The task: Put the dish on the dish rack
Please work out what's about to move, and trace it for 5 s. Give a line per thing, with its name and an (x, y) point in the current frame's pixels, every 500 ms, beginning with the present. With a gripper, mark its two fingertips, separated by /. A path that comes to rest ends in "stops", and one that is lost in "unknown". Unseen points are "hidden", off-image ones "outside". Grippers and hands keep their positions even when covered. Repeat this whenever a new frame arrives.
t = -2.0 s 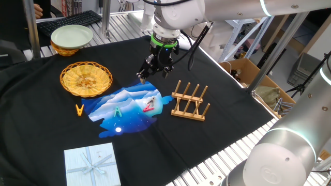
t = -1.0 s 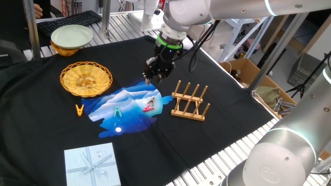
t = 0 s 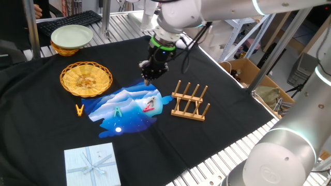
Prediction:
gripper: (145, 84)/(145, 84) (137, 84)/(137, 84) (129, 84)/(129, 84) (124, 81)/(124, 81) (125, 81)/(125, 81) (124, 80)/(124, 80) (124, 80)/(124, 80) (125, 80)/(125, 80) (124, 80)/(124, 80) (116, 83)/(120, 83) (110, 85)/(119, 86)

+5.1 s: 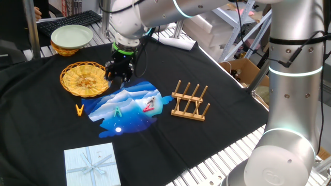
gripper: (110, 86)/(119, 87) (109, 86)/(118, 87) (107, 85)/(116, 87) (107, 86)/(115, 88) (105, 86)/(113, 89) (102, 85)/(110, 89) (101, 86)/(108, 89) (101, 87)/(107, 90) (102, 86)/(104, 87) (103, 83)/(105, 84) (104, 80)/(106, 81)

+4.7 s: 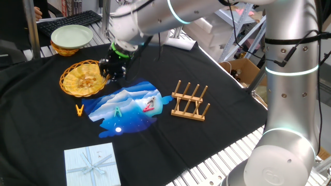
yellow wicker dish: (84, 79) (85, 78) (85, 78) (85, 78) (85, 78) (89, 77) (82, 75) (90, 75) (97, 75) (107, 75) (115, 75)
gripper: (104, 82)/(105, 83) (104, 81)/(106, 81) (104, 80)/(106, 81) (104, 80)/(106, 81) (104, 80)/(106, 81) (111, 75)/(112, 75) (101, 73)/(102, 73) (104, 72)/(105, 73) (112, 72)/(113, 72) (124, 70)/(125, 70) (131, 68)/(132, 68)

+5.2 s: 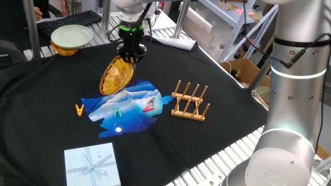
yellow wicker dish: (116, 75) (117, 75) (117, 75) (117, 75) (116, 74) (117, 75) (120, 75) (129, 77) (137, 78) (146, 78) (154, 79)
gripper: (132, 68)/(133, 68) (132, 68)/(133, 68) (132, 69)/(133, 69) (132, 68)/(133, 68) (132, 69)/(133, 69) (132, 69)/(133, 69) (131, 68)/(133, 68) (136, 70)/(137, 70) (151, 71)/(152, 71) (167, 73)/(168, 73) (178, 74)/(179, 74)

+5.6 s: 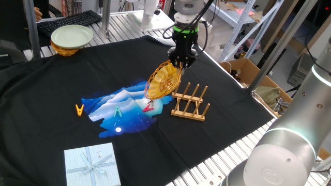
yellow wicker dish: (163, 80) (163, 79) (163, 79) (164, 79) (163, 79) (164, 79) (167, 78) (179, 75) (191, 72) (198, 73) (202, 74)
gripper: (180, 74)/(181, 74) (180, 74)/(181, 74) (180, 74)/(181, 74) (180, 74)/(181, 74) (180, 74)/(181, 74) (179, 74)/(180, 74) (185, 72)/(186, 72) (198, 67)/(199, 67) (209, 65)/(211, 65) (216, 63)/(217, 63) (219, 65)/(220, 64)

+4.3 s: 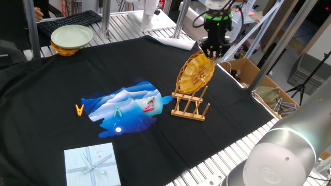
yellow wicker dish: (196, 72) (201, 73) (203, 75) (205, 77) (206, 78) (207, 78) (207, 78) (205, 78) (206, 79) (202, 78) (201, 78)
gripper: (214, 64)/(215, 64) (218, 64)/(219, 64) (220, 67)/(221, 66) (220, 67)/(221, 67) (221, 69)/(222, 69) (222, 70)/(223, 70) (222, 70)/(223, 70) (221, 69)/(222, 69) (221, 69)/(222, 69) (216, 69)/(217, 69) (216, 69)/(217, 69)

